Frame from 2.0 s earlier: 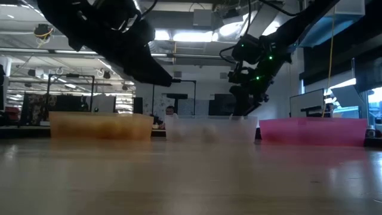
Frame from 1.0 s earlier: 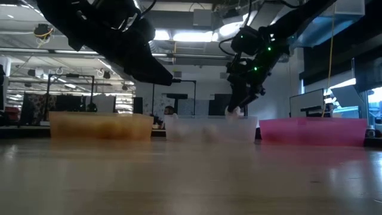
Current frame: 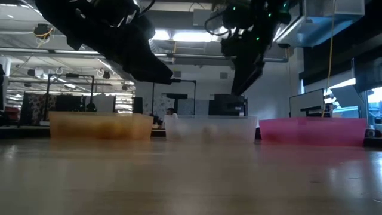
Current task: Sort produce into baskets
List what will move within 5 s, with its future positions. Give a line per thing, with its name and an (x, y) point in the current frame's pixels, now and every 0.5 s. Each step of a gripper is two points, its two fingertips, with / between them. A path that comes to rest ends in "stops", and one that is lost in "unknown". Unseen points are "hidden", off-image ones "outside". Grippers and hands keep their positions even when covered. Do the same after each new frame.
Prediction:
yellow lemon: hidden hidden hidden hidden hidden hidden hidden hidden (371, 122) (322, 91) (276, 62)
robot's left gripper: (172, 82)/(171, 75) (173, 76)/(173, 66) (172, 66)/(176, 51) (174, 62)/(179, 45) (174, 61)/(177, 43) (174, 62)/(177, 44) (174, 62)/(177, 44) (174, 61)/(177, 43) (174, 61)/(178, 43) (174, 61)/(178, 44) (176, 57)/(180, 39)
robot's right gripper: (233, 93)/(238, 96) (304, 49)/(292, 63) outside/(373, 82) outside/(381, 111) outside/(374, 115) outside/(378, 116) outside outside outside/(381, 123) (335, 98)/(323, 94) (280, 73)/(274, 69)

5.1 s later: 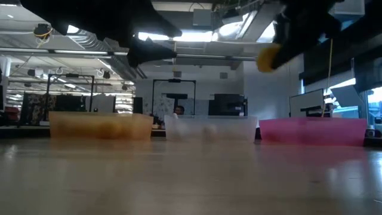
yellow lemon: (270, 58) (234, 16) (223, 8) (214, 4) (210, 2) (209, 1) (192, 8) (148, 50) (120, 84) (112, 94) (106, 101)
robot's left gripper: (177, 55)/(180, 36) (183, 32)/(186, 7) (187, 21)/outside (203, 10)/outside (222, 5)/outside outside (203, 8)/outside (149, 56)/(159, 51) (117, 87)/(130, 87) (109, 96)/(123, 97) (102, 100)/(117, 102)
robot's right gripper: (274, 69)/(268, 63) (233, 28)/(232, 25) (212, 12)/(211, 9) (208, 5)/(207, 2) (209, 6)/(207, 3) outside outside (255, 30)/(254, 32) (253, 37)/(253, 39) stops

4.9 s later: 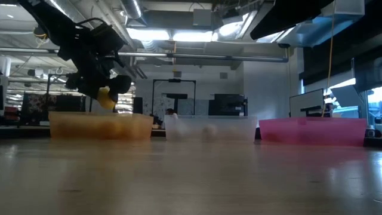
yellow lemon: (107, 98) (98, 124) stops
robot's left gripper: (103, 100)/(118, 101) (85, 106)/(104, 111) (117, 105)/(135, 102) (139, 98)/(153, 89) (141, 96)/(154, 87) (140, 95)/(154, 88) (140, 95)/(154, 88) (142, 94)/(155, 86) (142, 94)/(155, 86) (142, 94)/(156, 85) (156, 78)/(166, 63)
robot's right gripper: (252, 38)/(252, 40) (253, 38)/(252, 40) (252, 37)/(252, 39) (312, 54)/(295, 59) outside outside outside outside outside outside (316, 68)/(310, 68)

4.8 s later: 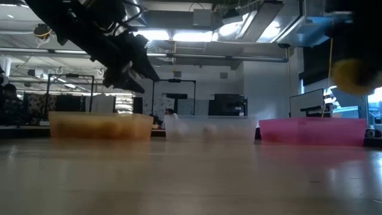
yellow lemon: (353, 76) (278, 29) (236, 5) (217, 3) (212, 3) (210, 3) (209, 8) (183, 45) (152, 78) (123, 105) (120, 115)
robot's left gripper: (144, 92)/(158, 81) (169, 52)/(173, 32) (191, 29)/(192, 4) (217, 21)/outside (219, 11)/outside (220, 8)/outside (219, 11)/outside (194, 59)/(201, 54) (144, 93)/(151, 93) (115, 111)/(123, 113) (112, 112)/(126, 115)
robot's right gripper: (360, 84)/(347, 83) (269, 33)/(266, 37) outside/(230, 0) outside outside outside outside outside outside/(236, 18) stops

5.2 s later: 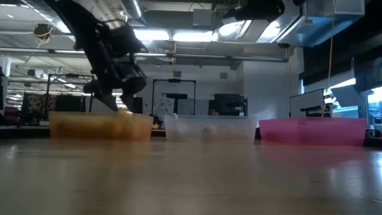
yellow lemon: hidden hidden hidden hidden hidden hidden hidden (322, 59) (277, 42) (264, 36) (251, 25)
robot's left gripper: (117, 111)/(132, 112) (142, 90)/(154, 86) (147, 83)/(158, 80) (147, 82)/(158, 79) (147, 82)/(158, 79) (147, 82)/(158, 79) (152, 78)/(164, 73) (172, 50)/(181, 37) (207, 32)/(216, 11) (240, 33)/(255, 10) (242, 31)/(256, 7)
robot's right gripper: (247, 3)/(236, 20) (309, 40)/(288, 54) outside outside outside outside outside (329, 75)/(322, 71) (269, 55)/(267, 52) (255, 51)/(255, 48) (243, 34)/(244, 34)

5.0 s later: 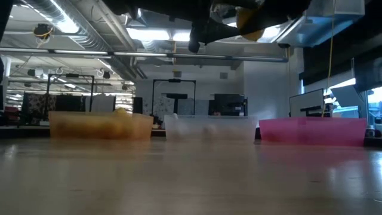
yellow lemon: (251, 24) (245, 28) (208, 38) (171, 48) (127, 72) (90, 97) (84, 110) (85, 121) stops
robot's left gripper: (242, 31)/(256, 7) (241, 33)/(252, 14) (241, 27)/(251, 11) (182, 45)/(192, 39) (115, 68)/(125, 70) (91, 96)/(102, 100) (82, 102)/(94, 110) (113, 86)/(124, 89) (146, 65)/(149, 64) (162, 61)/(162, 61) (150, 54)/(149, 54)
robot's right gripper: (242, 33)/(243, 33) (234, 38)/(236, 36) (242, 38)/(245, 38) (294, 60)/(287, 66) (279, 77)/(275, 78) (274, 78)/(271, 79) (274, 78)/(270, 78) (272, 77)/(270, 78) (271, 77)/(269, 77) (276, 80)/(272, 81) (290, 69)/(290, 69)

